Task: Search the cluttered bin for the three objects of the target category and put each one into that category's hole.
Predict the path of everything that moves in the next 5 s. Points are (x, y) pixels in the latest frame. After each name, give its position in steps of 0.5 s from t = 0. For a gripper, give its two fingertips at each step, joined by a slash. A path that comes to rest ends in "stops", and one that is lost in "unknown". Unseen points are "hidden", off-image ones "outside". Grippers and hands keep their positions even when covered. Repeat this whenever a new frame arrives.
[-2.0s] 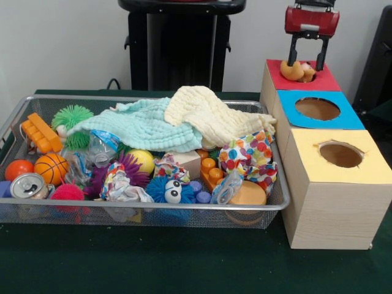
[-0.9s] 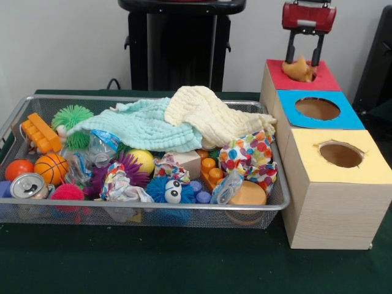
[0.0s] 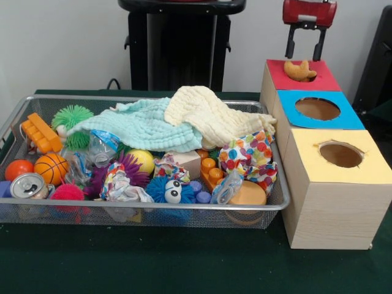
gripper: (309, 58)/(289, 55) (313, 54)/(293, 51) (300, 55)/(279, 52) (285, 55)/(285, 54) (284, 55)/(284, 55) (288, 57)/(288, 57) (291, 63)/(291, 63) stops

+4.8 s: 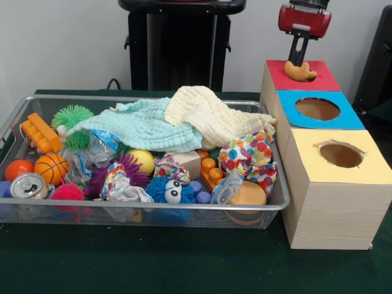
gripper: (291, 64)/(291, 64) (293, 62)/(293, 62) (297, 57)/(297, 57) (302, 55)/(302, 55) (309, 59)/(309, 59) (310, 72)/(310, 72) (311, 76)/(311, 76) (310, 74)/(310, 74) (309, 62)/(309, 62) (304, 60)/(304, 60) (281, 78)/(281, 78)

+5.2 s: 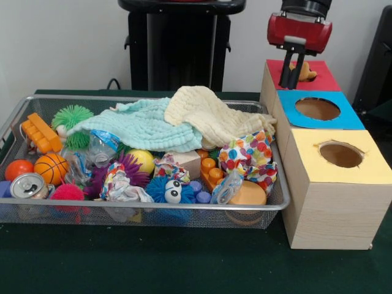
gripper: (284, 85)/(284, 85) (299, 95)/(299, 95) (304, 92)/(304, 92) (304, 91)/(304, 91) (304, 90)/(304, 90) (303, 89)/(303, 89) (301, 87)/(301, 87) (302, 86)/(302, 86) (302, 84)/(302, 84) (301, 80)/(301, 80) (303, 73)/(303, 73)

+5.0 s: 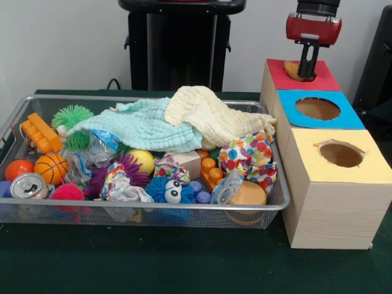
gripper: (301, 75)/(301, 75) (302, 73)/(302, 73) (299, 79)/(299, 79) (298, 86)/(298, 86) (302, 81)/(302, 81) (304, 72)/(304, 72) (312, 31)/(312, 31) (311, 22)/(311, 22) (309, 23)/(309, 23) (290, 32)/(290, 32) (244, 39)/(244, 39)

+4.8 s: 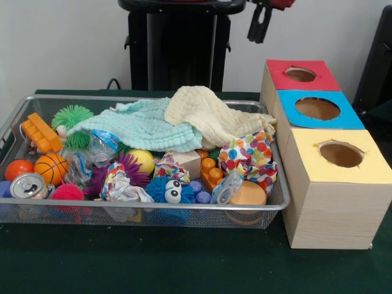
gripper: (255, 38)/(255, 38) (224, 44)/(224, 44) (210, 53)/(210, 53) (206, 68)/(206, 68) (199, 92)/(199, 92) (192, 115)/(192, 115) (188, 130)/(181, 129) (196, 136)/(172, 132) (204, 142)/(180, 138) (204, 141)/(181, 137) (200, 136)/(178, 132)

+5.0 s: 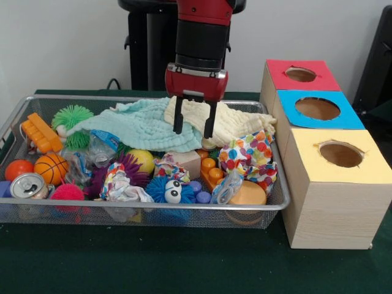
mint green cloth: (142, 126) (141, 126) (134, 126) (132, 125) (131, 124) (135, 121) (157, 110) (189, 105) (210, 131) (190, 154) (183, 163)
cream cloth: (214, 118) (214, 118) (213, 118) (213, 117) (213, 117) (215, 116) (229, 116) (241, 114) (229, 104) (221, 111) (217, 114)
blue spiky ball: hidden hidden (162, 145) (162, 144) (164, 143) (167, 139) (182, 125) (211, 115) hidden (205, 154) (205, 154)
black aluminium can: (206, 137) (205, 137) (202, 137) (200, 136) (200, 136) (201, 135) (216, 132) (231, 132) hidden (206, 129) (206, 129)
gripper: (200, 135)/(178, 132) (188, 133)/(168, 130) (172, 137)/(152, 134) (168, 134)/(149, 131) (152, 132)/(152, 132) (162, 126)/(162, 126) (189, 106)/(189, 106) (220, 93)/(220, 93) (247, 86)/(224, 84) (246, 84)/(223, 82) (231, 85)/(208, 82)

